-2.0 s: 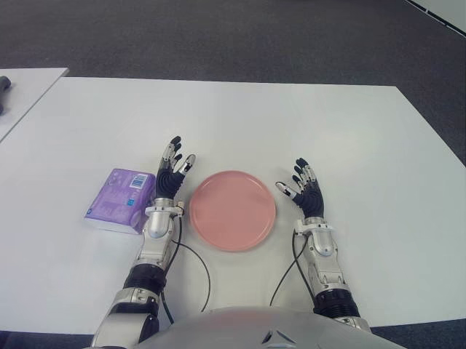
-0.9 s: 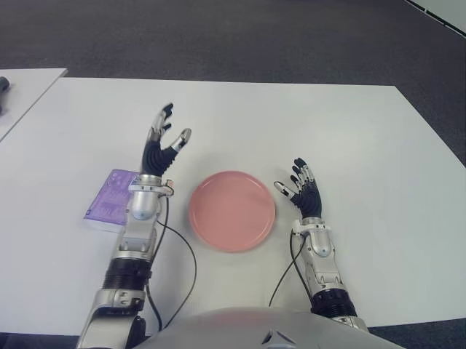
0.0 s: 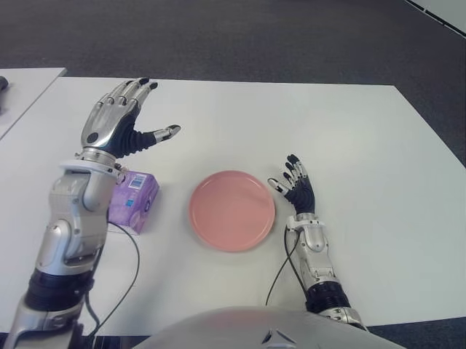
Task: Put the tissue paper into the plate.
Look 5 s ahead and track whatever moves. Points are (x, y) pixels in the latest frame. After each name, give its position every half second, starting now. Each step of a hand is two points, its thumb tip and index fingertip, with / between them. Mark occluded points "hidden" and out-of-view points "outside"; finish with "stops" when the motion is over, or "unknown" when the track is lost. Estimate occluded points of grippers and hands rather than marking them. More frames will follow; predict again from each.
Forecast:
left robot hand: (179, 128)/(156, 84) (151, 164)/(131, 122) (131, 205)/(114, 165) (128, 221)/(106, 185) (132, 229)/(108, 194) (136, 228)/(111, 193) (138, 218)/(114, 178) (144, 209)/(116, 167) (149, 205)/(121, 167) (159, 203)/(135, 171) (166, 202)/(142, 173)
right robot hand: (269, 180)/(291, 156) (267, 179)/(288, 151) (263, 178)/(283, 149) (264, 175)/(283, 148) (266, 174)/(285, 147) stops

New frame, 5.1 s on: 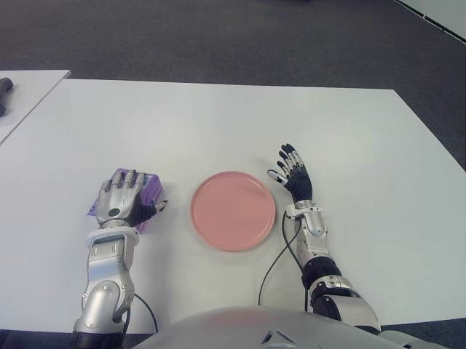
purple tissue pack: (126, 201) (127, 199) (127, 200) (127, 199) (127, 198) (127, 198) (128, 197) (133, 195) (136, 194) (138, 193) (144, 188)
left robot hand: (167, 201)/(143, 173) (167, 201)/(144, 173) (163, 201)/(139, 172) (154, 204)/(128, 172) (144, 209)/(116, 172) (144, 213)/(117, 175) (144, 223)/(122, 182) (152, 219)/(128, 182) (157, 218)/(133, 181) (159, 218)/(135, 180) (165, 212)/(143, 173)
right robot hand: (268, 172)/(288, 145) (269, 172)/(288, 145) (269, 172)/(288, 145) (269, 172)/(288, 145) (269, 172)/(288, 145) (270, 172)/(289, 145) (272, 172)/(290, 145) (273, 172)/(292, 145) (275, 172)/(293, 145) stops

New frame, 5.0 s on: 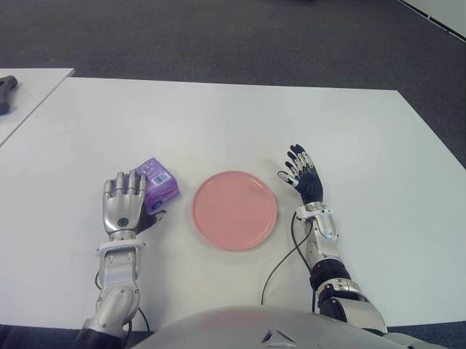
purple tissue pack: (144, 188) (148, 187) (151, 186) (156, 185) (161, 185) (163, 185) (154, 169) (142, 143) (173, 128) (219, 138) (244, 165)
left robot hand: (165, 212)/(143, 173) (167, 208)/(147, 172) (167, 205)/(151, 172) (169, 204)/(157, 172) (173, 202)/(162, 173) (175, 201)/(165, 173) (168, 183)/(154, 154) (159, 155)/(138, 123) (191, 142)/(172, 105) (233, 157)/(223, 117) (253, 186)/(252, 150)

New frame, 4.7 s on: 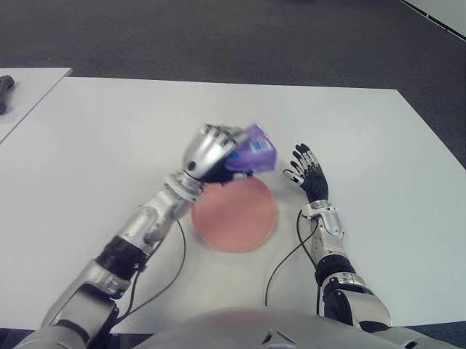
purple tissue pack: (242, 153) (246, 173) (249, 190) (248, 198) (245, 199) (242, 200) (237, 196) (233, 193) (231, 187) (229, 182) (228, 182)
round pink plate: (233, 211) (233, 211) (233, 211) (233, 211) (233, 211) (233, 211) (233, 211) (234, 210) (232, 202) (230, 195) (229, 194)
left robot hand: (251, 173)/(247, 136) (254, 194)/(256, 160) (255, 212)/(262, 179) (254, 219)/(262, 187) (251, 220)/(260, 189) (248, 221)/(258, 190) (243, 218)/(252, 186) (237, 223)/(251, 180) (233, 222)/(245, 178) (228, 220)/(239, 177) (226, 177)/(223, 127)

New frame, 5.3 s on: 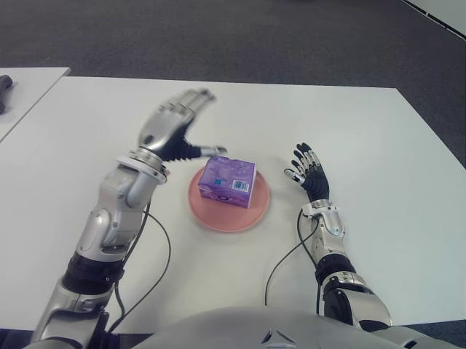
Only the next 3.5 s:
left robot hand: (225, 151)/(213, 97) (175, 100)/(151, 62) (126, 49)/(88, 27) (146, 72)/(110, 53) (177, 108)/(147, 89) (186, 125)/(159, 107) (195, 143)/(171, 125) (202, 158)/(181, 140)

